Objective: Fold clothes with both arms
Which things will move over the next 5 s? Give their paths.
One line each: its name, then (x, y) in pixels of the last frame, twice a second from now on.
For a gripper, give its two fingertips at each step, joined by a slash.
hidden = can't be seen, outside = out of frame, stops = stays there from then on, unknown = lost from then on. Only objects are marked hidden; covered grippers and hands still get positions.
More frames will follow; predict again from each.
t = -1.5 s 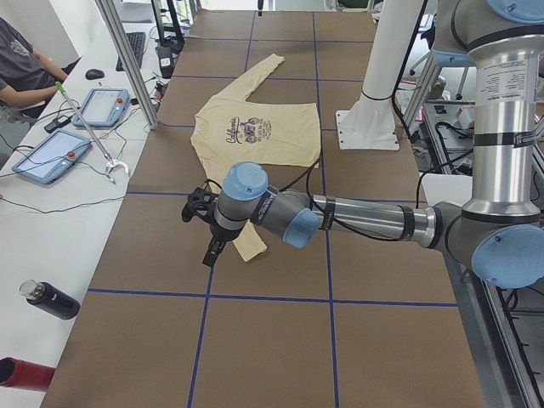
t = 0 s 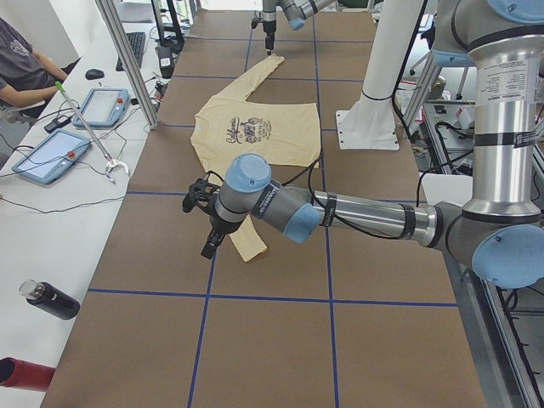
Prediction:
robot's left gripper: (208, 254)/(222, 228) (208, 253)/(222, 228) (210, 254)/(224, 228) (210, 253)/(224, 227) (210, 251)/(224, 226) (209, 249)/(224, 223) (208, 245)/(225, 220) (209, 246)/(225, 221) (213, 242)/(229, 217) (229, 231)/(242, 208) (230, 251)/(239, 231)
robot's right gripper: (270, 55)/(273, 50) (273, 56)/(275, 53) (274, 56)/(275, 54) (272, 53)/(272, 53) (245, 64)/(245, 64) (216, 80)/(216, 80) (212, 100)/(212, 100) (219, 123)/(219, 123) (223, 137)/(225, 135) (211, 129)/(221, 125) (217, 110)/(227, 105)

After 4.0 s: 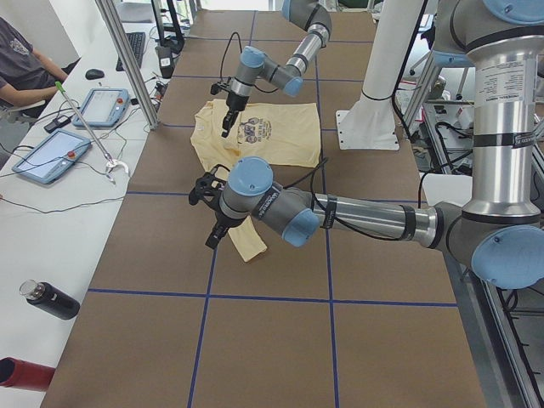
robot's left gripper: (213, 242)/(230, 217) (229, 231)/(242, 208) (230, 252)/(239, 231) (235, 264)/(240, 251) (237, 263)/(241, 255) (241, 262)/(244, 254) (243, 263)/(246, 254) (246, 262)/(249, 254) (247, 262)/(249, 256) (248, 246)/(248, 246) (236, 186)/(236, 186)
robot's right gripper: (223, 137)/(225, 135) (211, 129)/(221, 125) (217, 110)/(227, 105) (233, 80)/(241, 76) (236, 61)/(244, 58) (238, 59)/(245, 56) (238, 60)/(245, 57) (238, 59)/(245, 57) (238, 59)/(245, 57) (239, 58)/(246, 55) (245, 54)/(252, 51)

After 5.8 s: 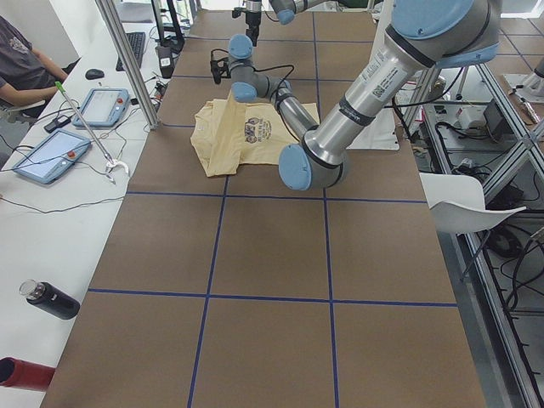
robot's left gripper: (237, 86)/(237, 86) (244, 77)/(244, 77) (251, 82)/(251, 82) (252, 84)/(252, 81) (257, 91)/(254, 77) (260, 109)/(261, 95) (259, 118)/(260, 103) stops
robot's right gripper: (250, 51)/(255, 47) (250, 51)/(254, 47) (250, 51)/(254, 47) (250, 52)/(254, 47) (249, 60)/(255, 55) (270, 80)/(279, 76) (296, 99)/(304, 94) (306, 105)/(314, 100) (307, 105)/(315, 100) stops

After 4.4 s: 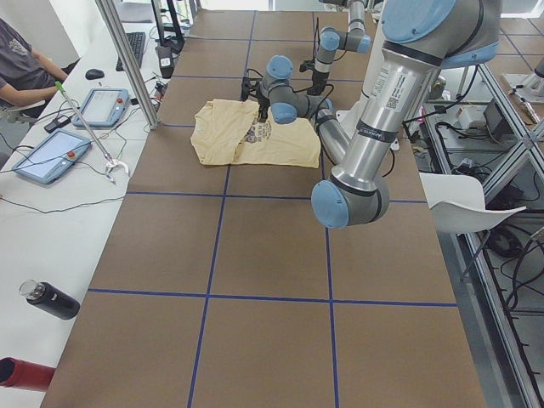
robot's left gripper: (259, 120)/(260, 105) (259, 120)/(260, 105) (259, 121)/(260, 105) (259, 120)/(260, 105) (259, 121)/(260, 105) (263, 139)/(261, 124) (290, 160)/(285, 146) (314, 164)/(308, 153) (319, 168)/(314, 158) stops
robot's right gripper: (309, 106)/(316, 100) (311, 106)/(318, 101) (312, 106)/(319, 101) (314, 106)/(317, 103) (316, 105)/(316, 105) (319, 101)/(319, 101) stops

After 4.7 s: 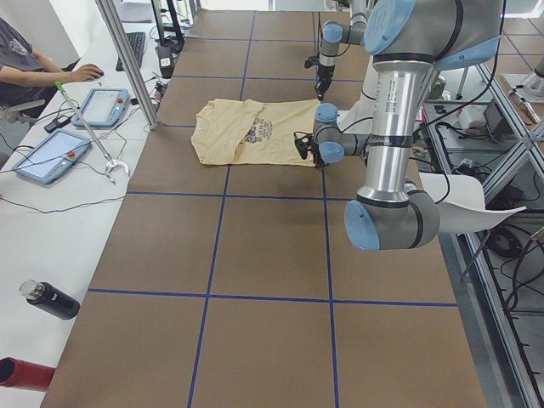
yellow long-sleeve shirt: (257, 133) (257, 133) (257, 133) (257, 133) (257, 133) (261, 131) (265, 128) (264, 128) (253, 130) (245, 132) (241, 132)
robot's left gripper: (318, 167)/(315, 163) (320, 167)/(316, 160) (321, 167)/(318, 162) (321, 167)/(319, 162) (319, 165)/(319, 165) (320, 158)/(320, 158) (334, 140)/(334, 140) (335, 130)/(335, 129) (301, 126)/(301, 125) (259, 134)/(259, 134) (231, 140)/(231, 140)
robot's right gripper: (321, 100)/(321, 100) (321, 100)/(321, 100) (320, 100)/(321, 100) (320, 100)/(320, 100) (320, 100)/(320, 100) (320, 99)/(320, 99) (322, 89)/(323, 89) (323, 81)/(323, 81) (289, 81)/(289, 81) (255, 74)/(255, 74) (233, 80)/(233, 80)

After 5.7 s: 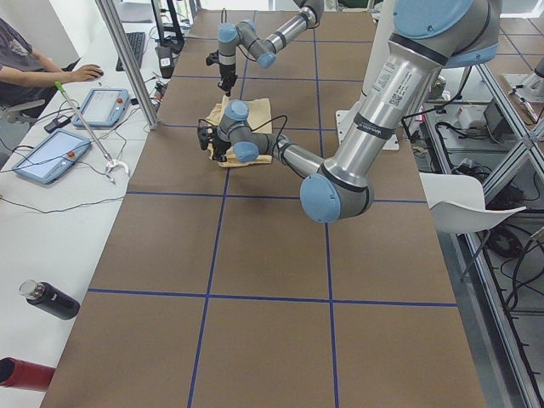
robot's left gripper: (215, 159)/(215, 159) (211, 162)/(211, 162) (210, 163)/(209, 162) (200, 159)/(199, 154) (200, 153)/(199, 148) (200, 154)/(199, 149) stops
robot's right gripper: (228, 96)/(229, 96) (226, 98)/(226, 98) (221, 99)/(225, 96) (215, 95)/(223, 90) (238, 96)/(247, 93) (253, 101)/(262, 99) (261, 104)/(269, 101) (265, 100)/(273, 97) (267, 102)/(274, 99) stops

